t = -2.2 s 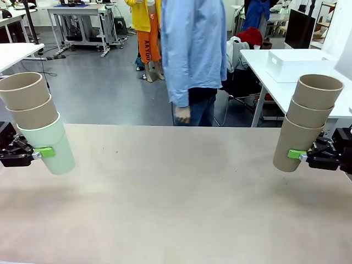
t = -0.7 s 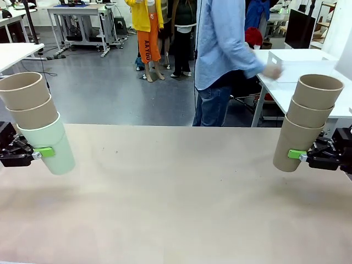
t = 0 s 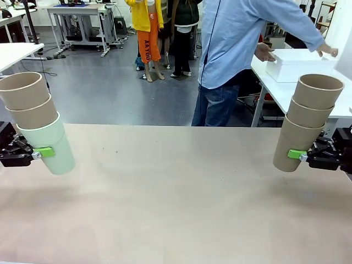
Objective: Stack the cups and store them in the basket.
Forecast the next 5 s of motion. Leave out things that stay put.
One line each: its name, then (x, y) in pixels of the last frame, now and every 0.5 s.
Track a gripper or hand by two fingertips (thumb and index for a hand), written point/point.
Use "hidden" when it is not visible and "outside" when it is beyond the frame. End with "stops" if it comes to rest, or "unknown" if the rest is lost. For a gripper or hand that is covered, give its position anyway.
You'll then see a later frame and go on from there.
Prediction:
white plastic basket: (301, 65) (297, 63) (293, 52) (286, 48) (281, 47) (275, 47) (269, 50) (262, 56) (246, 70) (225, 78) (206, 83)
hand on the left: (321, 56)/(334, 56) (329, 59)/(336, 61) (308, 44)/(313, 49) (294, 40)/(300, 46) (287, 39)/(292, 45) (279, 38)/(283, 44) (270, 38)/(273, 45) (253, 43)/(257, 51) (219, 56)/(222, 66) (190, 62)/(191, 72) (167, 65)/(165, 74)
hand on the right: (274, 50)/(275, 60) (273, 47)/(273, 56) (278, 34)/(279, 41) (275, 29)/(276, 36) (272, 28)/(271, 35) (269, 30)/(267, 36) (270, 33)/(269, 39) (275, 38)/(272, 44) (271, 49)/(266, 57) (257, 58)/(252, 65) (245, 64)/(240, 71)

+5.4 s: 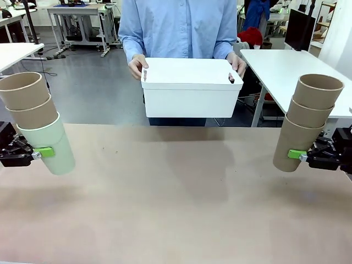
green and brown cup stack: (40, 123) (40, 123) (40, 123) (40, 123) (40, 123) (40, 123) (40, 123) (40, 123) (40, 123) (40, 121) (62, 108)
white plastic basket: (191, 87) (191, 91) (184, 117) (181, 143) (182, 155) (182, 156) (180, 154) (178, 152) (181, 149) stops
hand on the left: (147, 67)/(145, 75) (146, 69)/(146, 77) (132, 90)/(133, 99) (123, 115)/(124, 125) (121, 127)/(123, 137) (121, 128)/(123, 137) (120, 125)/(122, 135) (118, 123)/(120, 133) (118, 130)/(123, 138) (119, 134)/(125, 141) (119, 133)/(125, 140)
hand on the right: (235, 69)/(230, 76) (237, 73)/(233, 81) (240, 92)/(235, 102) (242, 113)/(238, 125) (242, 121)/(237, 134) (242, 123)/(237, 137) (241, 123)/(237, 136) (240, 121)/(236, 132) (241, 113)/(238, 121) (243, 109)/(239, 115) (243, 109)/(239, 115)
robot's left gripper: (53, 151)/(64, 132) (53, 151)/(64, 132) (53, 151)/(64, 132) (53, 151)/(64, 132) (53, 151)/(64, 132) (53, 151)/(64, 132) (53, 151)/(64, 132) (53, 151)/(64, 132) (53, 151)/(64, 132) (53, 151)/(64, 132) (55, 126)/(66, 111)

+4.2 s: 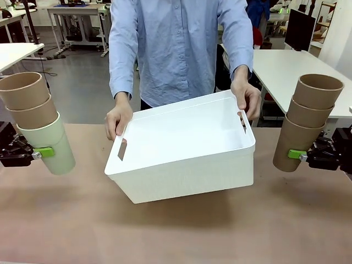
green and brown cup stack: (40, 123) (40, 119) (77, 101) (113, 83) (142, 79) (162, 101) (178, 125) (182, 142) (185, 150) (183, 155) (180, 163)
hand on the left: (119, 134)/(125, 141) (119, 134)/(125, 141) (118, 133)/(124, 140) (118, 132)/(124, 140) (118, 132)/(124, 139) (119, 131)/(124, 138) (120, 130)/(125, 137) (121, 130)/(127, 137) (123, 129)/(129, 136) (125, 131)/(131, 137) (126, 133)/(132, 139)
robot's left gripper: (53, 151)/(64, 132) (54, 147)/(63, 128) (66, 114)/(75, 101) (112, 93)/(113, 83) (139, 106)/(137, 96) (163, 127)/(160, 115) (171, 147)/(168, 134) (173, 163)/(172, 150) (178, 172)/(177, 158) (180, 169)/(179, 154) (180, 161)/(179, 144)

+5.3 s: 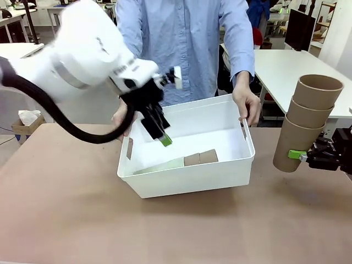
green and brown cup stack: (177, 172) (172, 171) (172, 171) (172, 171) (172, 171) (172, 167) (185, 169) (189, 169) (188, 170) (191, 172) (195, 173)
brown cup stack: (305, 122) (305, 122) (305, 122) (305, 122) (305, 122) (305, 122) (305, 122) (309, 108) (309, 77) (254, 66) (211, 84)
white plastic basket: (187, 147) (184, 146) (185, 147) (185, 148) (185, 148) (184, 145) (181, 142) (181, 142) (181, 143) (184, 144) (188, 146)
hand on the left: (125, 135)/(130, 140) (123, 129)/(128, 136) (122, 127)/(127, 134) (122, 124)/(126, 132) (122, 122)/(126, 130) (123, 106)/(125, 115) (122, 100)/(124, 109) (123, 98)/(124, 107) (122, 98)/(124, 108) (124, 100)/(125, 110) (127, 102)/(128, 112)
hand on the right: (244, 117)/(240, 119) (243, 119)/(239, 122) (245, 121)/(240, 124) (247, 123)/(241, 127) (249, 125)/(243, 129) (248, 133)/(240, 136) (246, 134)/(238, 137) (246, 135)/(238, 137) (247, 136)/(238, 138) (250, 136)/(240, 139) (253, 137)/(243, 141)
robot's left gripper: (169, 145)/(169, 128) (115, 119)/(119, 101) (42, 124)/(51, 103) (38, 127)/(47, 105) stops
robot's right gripper: (283, 137)/(288, 152) (283, 137)/(288, 152) (283, 137)/(288, 152) (283, 137)/(288, 152) (283, 137)/(288, 152) (283, 137)/(288, 152) (283, 137)/(288, 152) (284, 134)/(289, 149) (290, 96)/(293, 110) (255, 87)/(250, 103) (221, 102)/(214, 119)

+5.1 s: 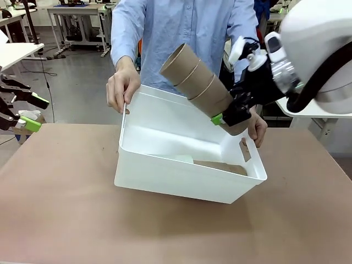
green and brown cup stack: (196, 173) (196, 174) (197, 173) (198, 173) (197, 172) (195, 172) (192, 170) (191, 168) (190, 165) (190, 159) (191, 159)
brown cup stack: (203, 89) (198, 111) (196, 122) (194, 122) (185, 127) (180, 136) (181, 136) (185, 140) (188, 142) (188, 137) (189, 137)
white plastic basket: (189, 146) (189, 147) (189, 146) (191, 145) (191, 145) (188, 145) (185, 143) (184, 142) (181, 140) (175, 136) (177, 136)
hand on the left: (128, 102)/(129, 112) (127, 103)/(128, 113) (126, 103)/(127, 113) (129, 102)/(130, 112) (131, 101)/(131, 111) (128, 104)/(129, 113) (125, 102)/(126, 111) (124, 100)/(125, 110) (120, 102)/(122, 111) (112, 107)/(117, 115) (114, 106)/(119, 114)
hand on the right: (254, 137)/(243, 141) (254, 138)/(244, 142) (255, 138)/(245, 141) (256, 137)/(246, 141) (255, 137)/(245, 141) (252, 138)/(244, 143) (250, 136)/(241, 141) (248, 134)/(239, 138) (245, 127)/(237, 131) (243, 113)/(237, 118) (244, 113)/(237, 118)
robot's right gripper: (218, 105)/(211, 122) (212, 123)/(205, 142) (212, 129)/(206, 148) (211, 129)/(206, 149) (200, 128)/(197, 148) (196, 137)/(193, 156) (195, 134)/(191, 155) (205, 107)/(199, 128) (255, 74)/(253, 91) (296, 83)/(302, 99) (300, 91)/(307, 108)

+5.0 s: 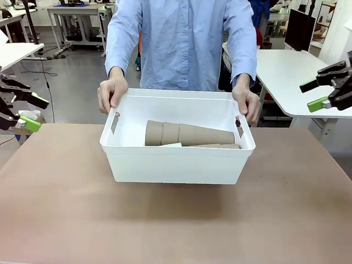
green and brown cup stack: (191, 159) (194, 157) (188, 132) (184, 94) (183, 80) (185, 77) (203, 71) hidden hidden hidden hidden
brown cup stack: (189, 137) (192, 136) (191, 116) (189, 81) (186, 73) hidden hidden hidden hidden hidden hidden
white plastic basket: (177, 136) (180, 135) (179, 113) (179, 80) (177, 71) (179, 69) (197, 62) (240, 52) (266, 46) (287, 45) (299, 60)
hand on the left: (114, 106)/(119, 114) (117, 104)/(121, 113) (121, 79)/(125, 89) (130, 49)/(133, 59) (131, 46)/(135, 55) (128, 44)/(132, 53) (150, 41)/(151, 51) (209, 37)/(209, 45) (256, 34)/(255, 42) (293, 37)/(292, 43) (307, 53)/(305, 59)
hand on the right: (244, 113)/(237, 118) (246, 112)/(240, 118) (244, 90)/(238, 99) (234, 60)/(229, 68) (225, 50)/(221, 58) (218, 45)/(215, 54) (229, 38)/(227, 46) (258, 27)/(257, 36) (265, 22)/(264, 30) (268, 24)/(267, 30) (281, 41)/(277, 46)

